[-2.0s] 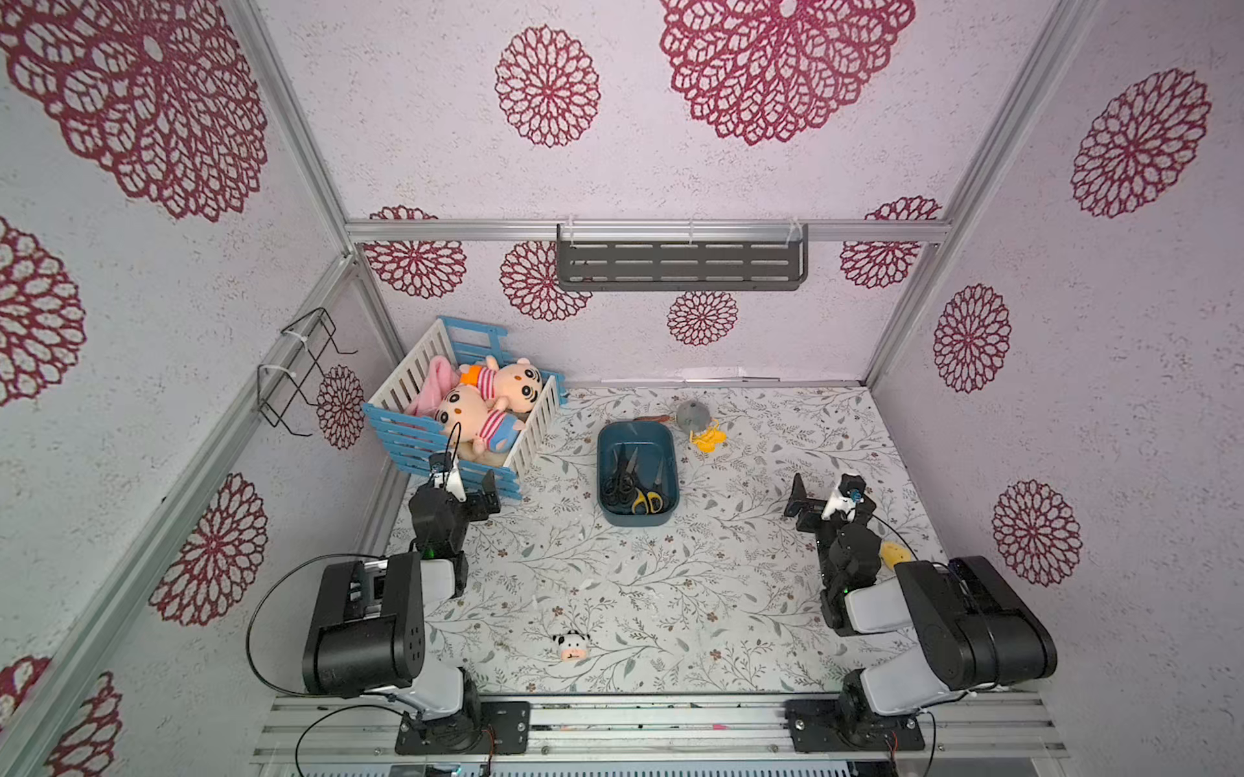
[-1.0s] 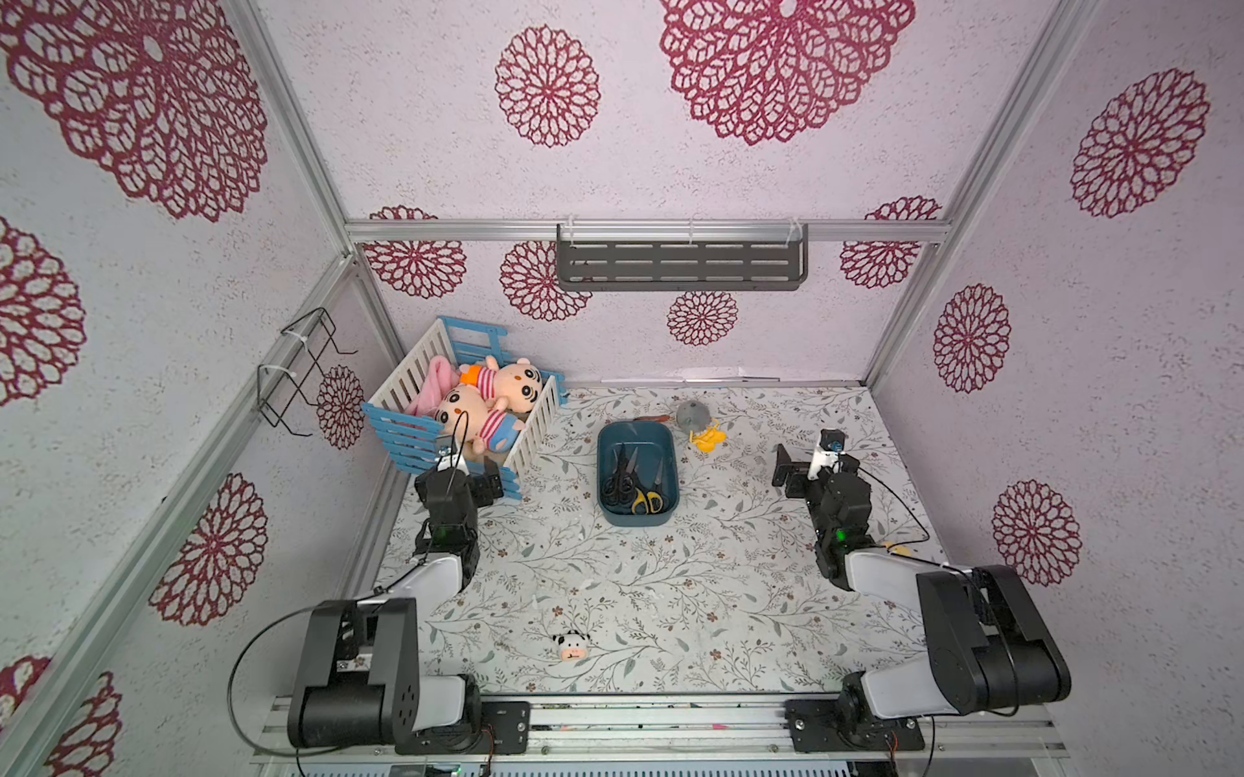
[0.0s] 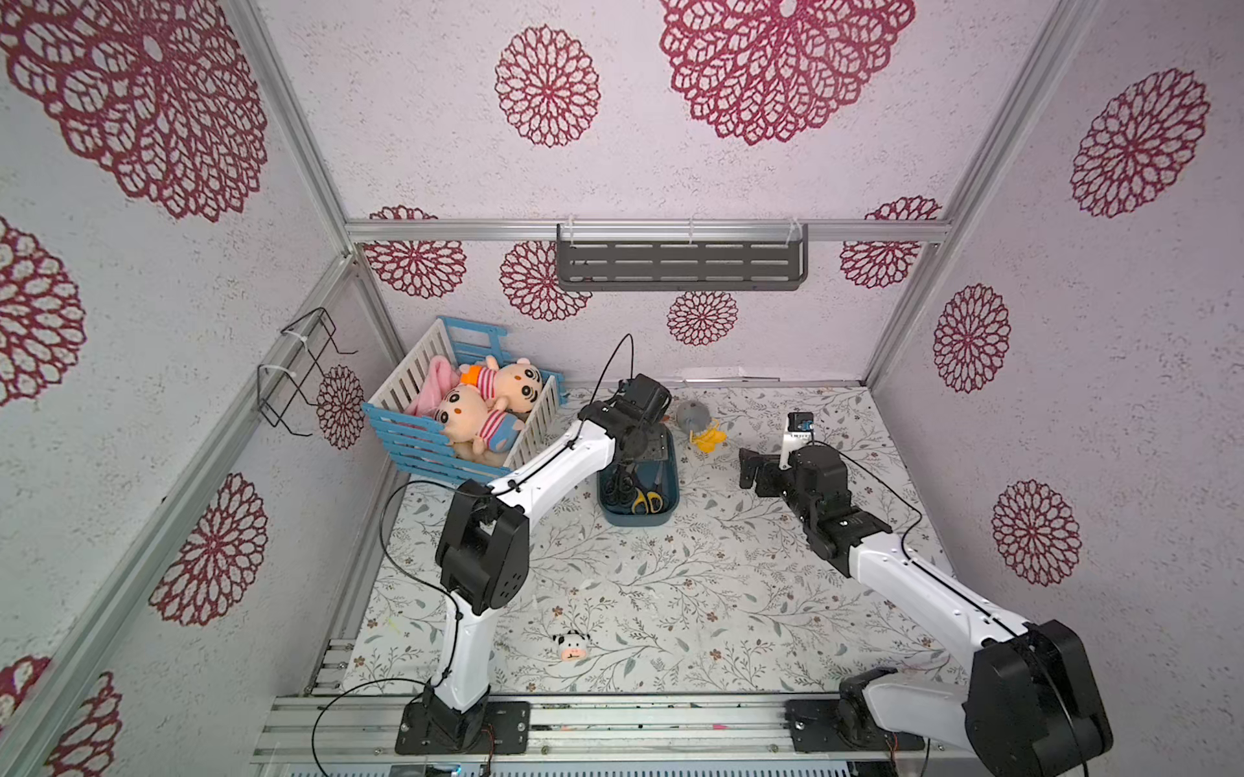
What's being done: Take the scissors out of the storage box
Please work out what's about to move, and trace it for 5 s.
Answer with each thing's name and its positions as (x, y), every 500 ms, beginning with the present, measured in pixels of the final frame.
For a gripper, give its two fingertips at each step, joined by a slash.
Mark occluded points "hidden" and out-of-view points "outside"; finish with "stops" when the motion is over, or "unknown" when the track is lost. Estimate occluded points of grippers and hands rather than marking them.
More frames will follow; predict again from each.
all-black scissors: (620, 478) (620, 478) (620, 478) (620, 478) (620, 468) (597, 460) (588, 527) (586, 550) stops
robot's left gripper: (623, 451)/(656, 447) (613, 475)/(639, 470) (610, 479)/(632, 474) (617, 485)/(629, 482) (623, 478)/(627, 477) (610, 454)/(614, 453) (571, 559)/(575, 558) (581, 560)/(593, 558) (590, 507)/(605, 505) (618, 483)/(630, 482) (615, 494)/(624, 493)
robot's right gripper: (740, 453)/(789, 453) (738, 456)/(786, 456) (734, 459)/(781, 459) (735, 459)/(782, 459) (736, 458)/(784, 459) (724, 464)/(771, 462) (698, 469)/(744, 463) (691, 470)/(737, 463) (691, 458)/(738, 452) (702, 458)/(750, 456) (703, 458)/(751, 458)

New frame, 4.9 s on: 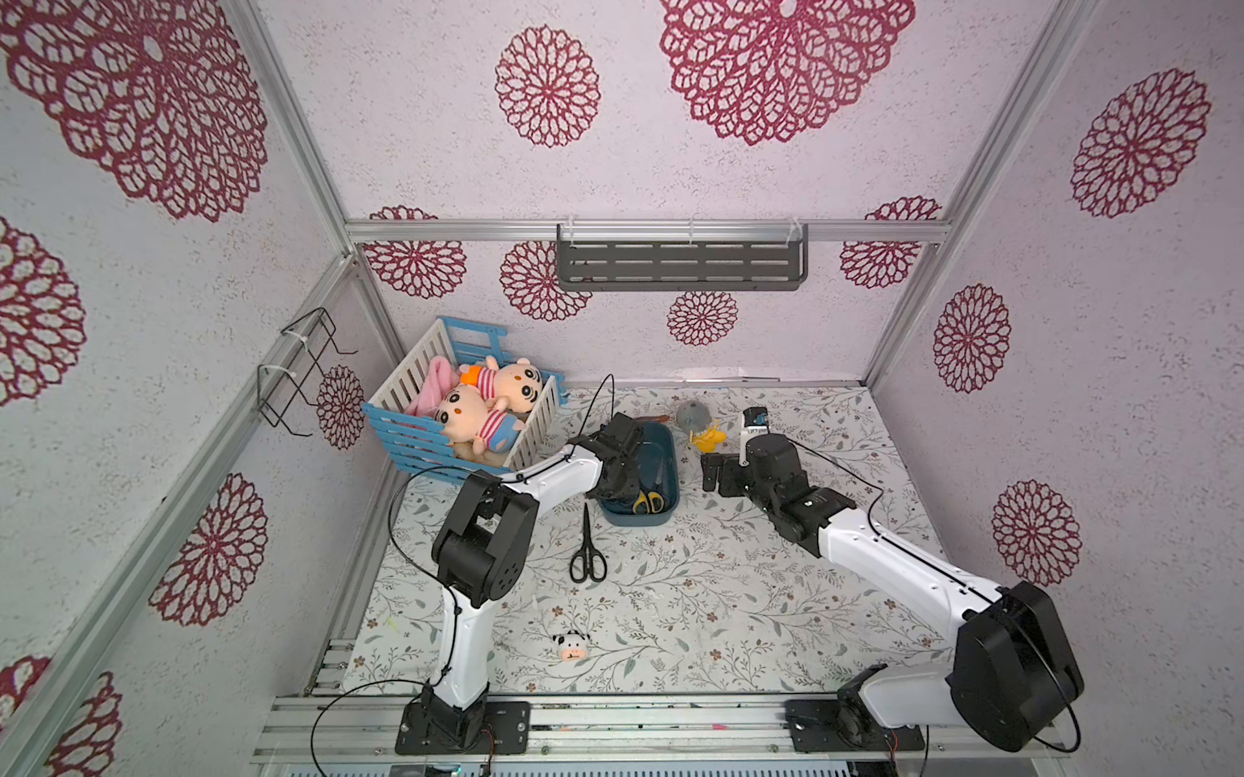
robot's left gripper: (614, 491)/(625, 489) (619, 494)/(623, 494) (624, 466)/(628, 465) (625, 483)/(630, 482) (626, 477)/(630, 476) (628, 481)/(633, 480) (628, 489)/(632, 488) (627, 483)/(631, 482) (628, 484)/(632, 484) (628, 489)/(632, 488) (629, 472)/(634, 471)

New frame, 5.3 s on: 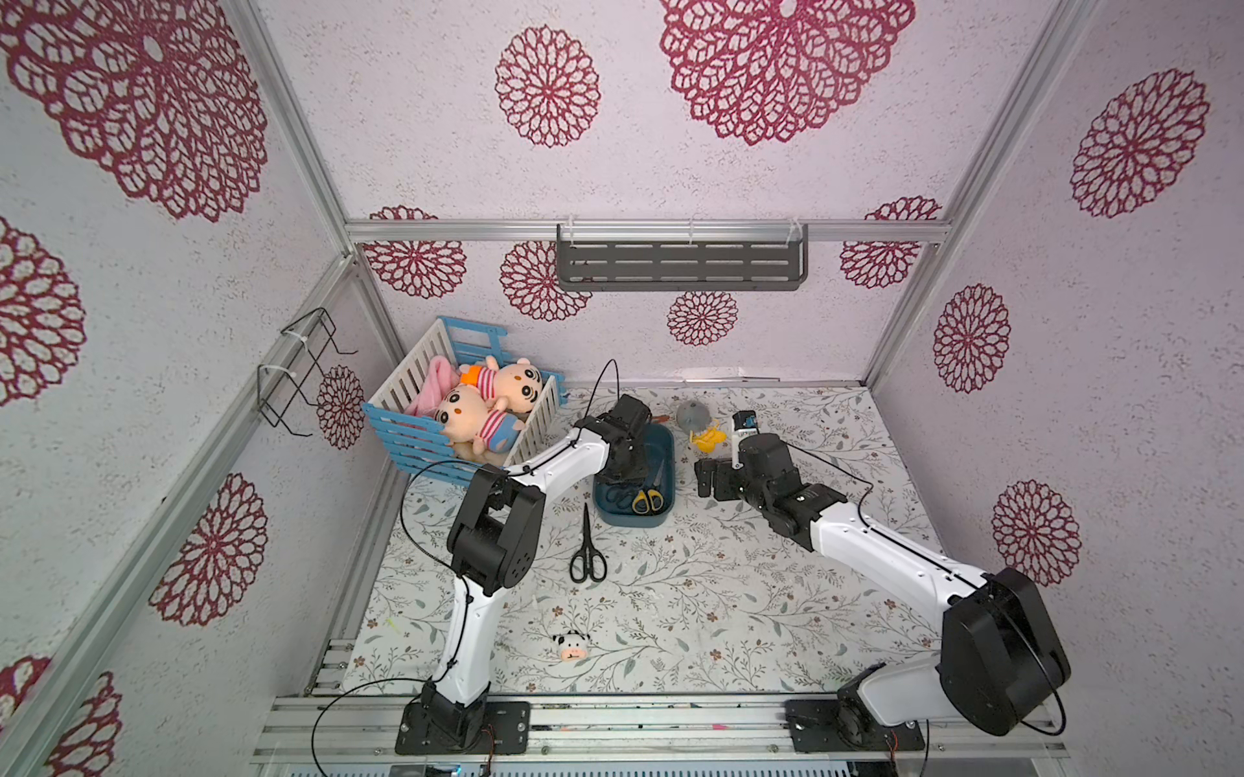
blue-handled scissors: (622, 488) (622, 488) (622, 488) (622, 488) (622, 488) (622, 488) (622, 488) (622, 488) (622, 488) hidden (616, 462)
yellow-handled scissors: (643, 495) (643, 495) (643, 495) (643, 495) (643, 495) (643, 495) (643, 495) (643, 495) (644, 494) (645, 491) (634, 466)
robot's left gripper: (629, 477)/(635, 476) (627, 481)/(635, 480) (629, 484)/(632, 483) (628, 471)/(630, 471) (623, 459)/(634, 457) (629, 486)/(637, 486) (631, 492)/(632, 492) (633, 478)/(633, 478) (626, 465)/(626, 465) (634, 509)/(634, 509) (638, 531)/(638, 531)
robot's right gripper: (697, 467)/(744, 463) (697, 467)/(744, 463) (697, 467)/(744, 463) (697, 467)/(743, 463) (688, 462)/(733, 459) (688, 462)/(734, 460) (688, 462)/(734, 460) (686, 465)/(730, 463) (668, 460)/(693, 460) (666, 467)/(673, 467) (658, 443)/(661, 443)

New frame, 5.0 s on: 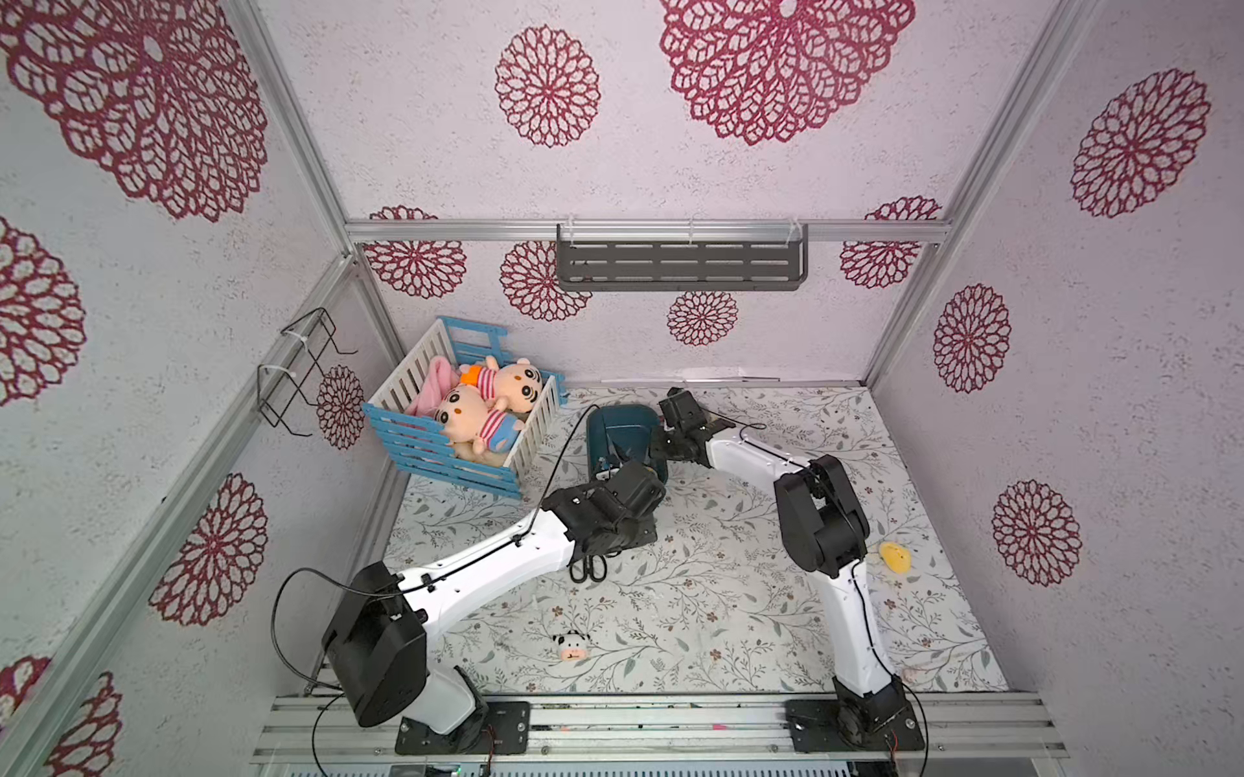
robot's left gripper: (638, 531)/(638, 531) (656, 541)/(656, 541) (662, 552)/(662, 552) (644, 571)/(644, 571) (637, 567)/(650, 560) (622, 466)/(637, 458) (616, 458)/(626, 454) (616, 470)/(626, 466) (620, 468)/(624, 467) (621, 438)/(624, 436) (696, 541)/(700, 540)
robot's right gripper: (658, 443)/(661, 443) (661, 440)/(681, 443) (683, 412)/(707, 415) (688, 422)/(713, 424) (688, 421)/(713, 423) (687, 421)/(712, 423) (680, 431)/(705, 433) (678, 433)/(703, 435) (676, 436)/(701, 437) (674, 428)/(698, 429) (736, 422)/(762, 427)

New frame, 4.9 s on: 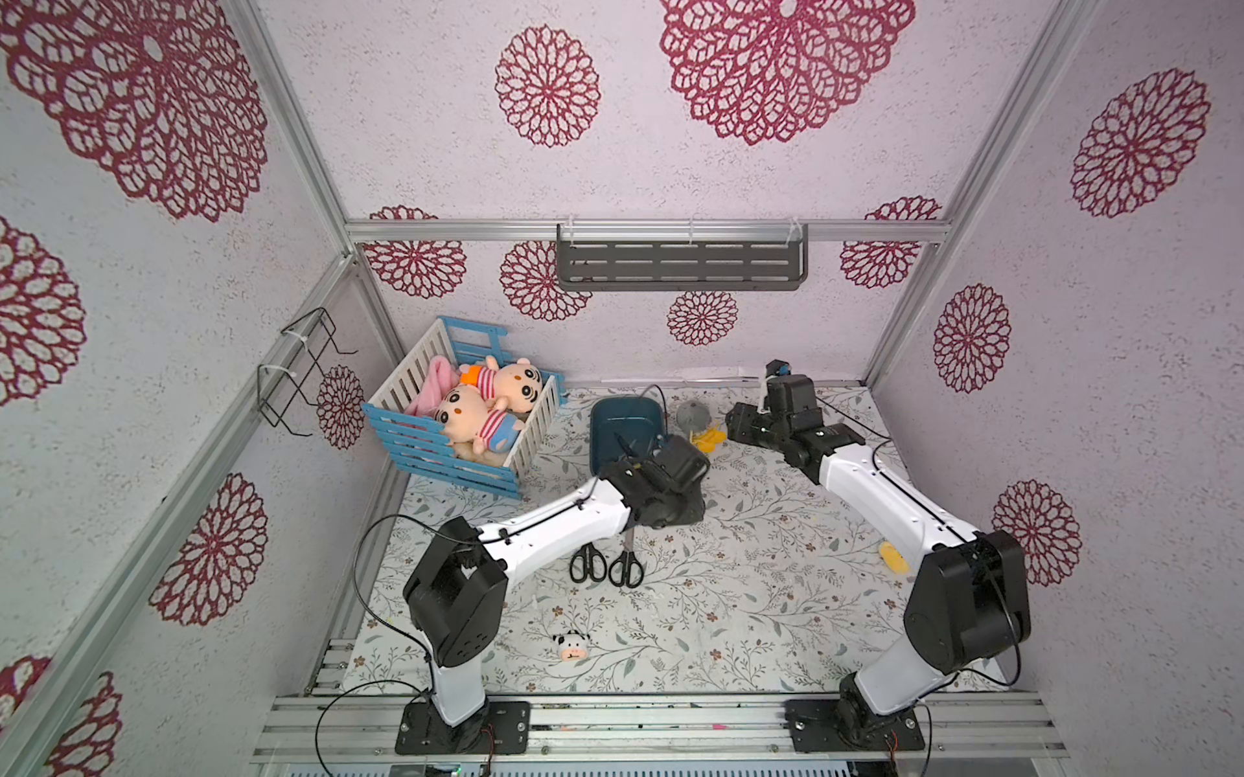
robot's left gripper: (684, 508)/(688, 508) (685, 566)/(689, 566) (674, 571)/(678, 571) (667, 572)/(672, 571) (664, 558)/(674, 556) (616, 457)/(627, 452) (618, 465)/(628, 462) (625, 474)/(632, 472) (631, 477)/(631, 477) (616, 458)/(616, 458) (658, 471)/(659, 470)
robot's right gripper: (725, 418)/(750, 423) (739, 434)/(765, 439) (735, 437)/(762, 442) (729, 438)/(756, 443) (729, 438)/(756, 442) (713, 428)/(740, 431) (676, 415)/(703, 417) (671, 416)/(698, 418) (666, 416)/(693, 417) (662, 419)/(688, 419) (706, 413)/(733, 418)

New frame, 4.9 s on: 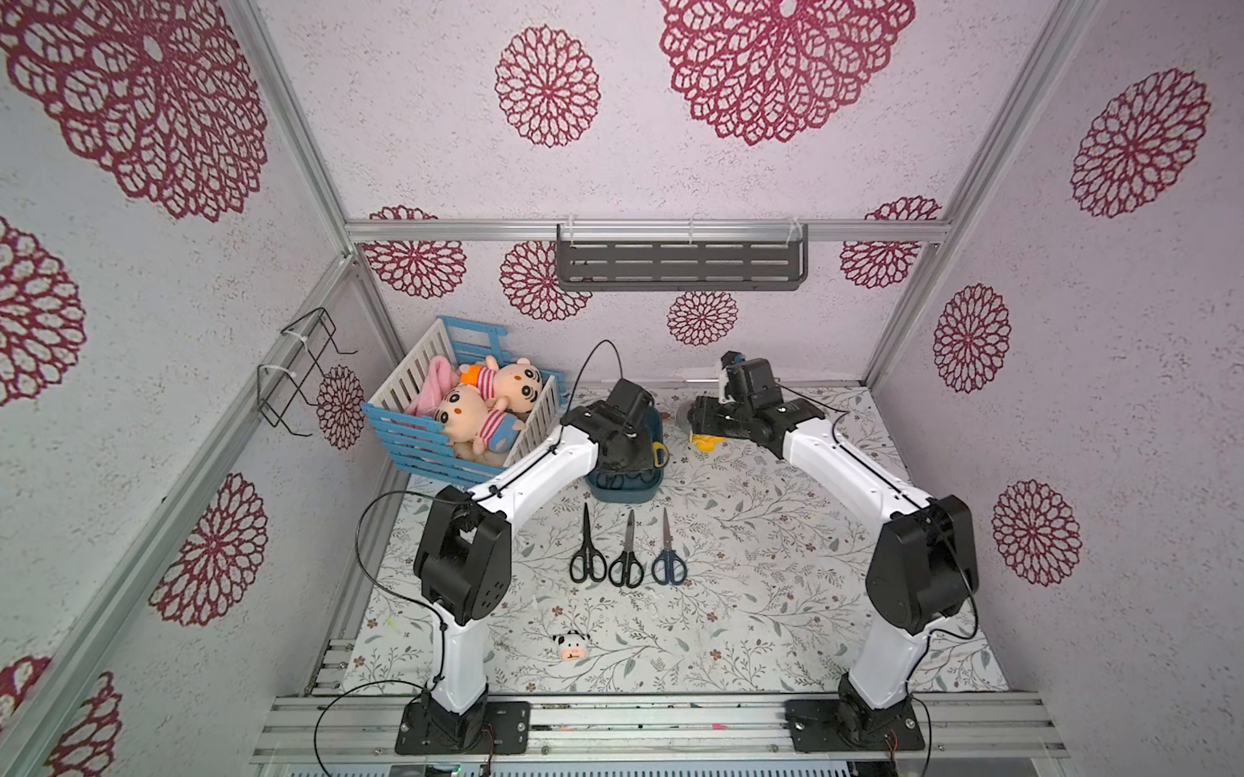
yellow-handled scissors: (645, 449) (717, 532) (709, 544) stops
robot's left gripper: (640, 463)/(640, 463) (708, 546)/(708, 546) (697, 559)/(697, 559) (692, 561)/(697, 562) (689, 550)/(698, 552) (651, 468)/(661, 467) (609, 464)/(617, 463) (603, 475)/(613, 475) (614, 468)/(621, 467) (610, 457)/(620, 456) (607, 471)/(615, 470)
robot's right gripper: (690, 414)/(716, 417) (744, 420)/(771, 427) (742, 423)/(770, 430) (737, 421)/(764, 428) (734, 416)/(762, 422) (728, 417)/(755, 423) (698, 417)/(726, 421) (690, 416)/(717, 419) (684, 412)/(711, 415) stops

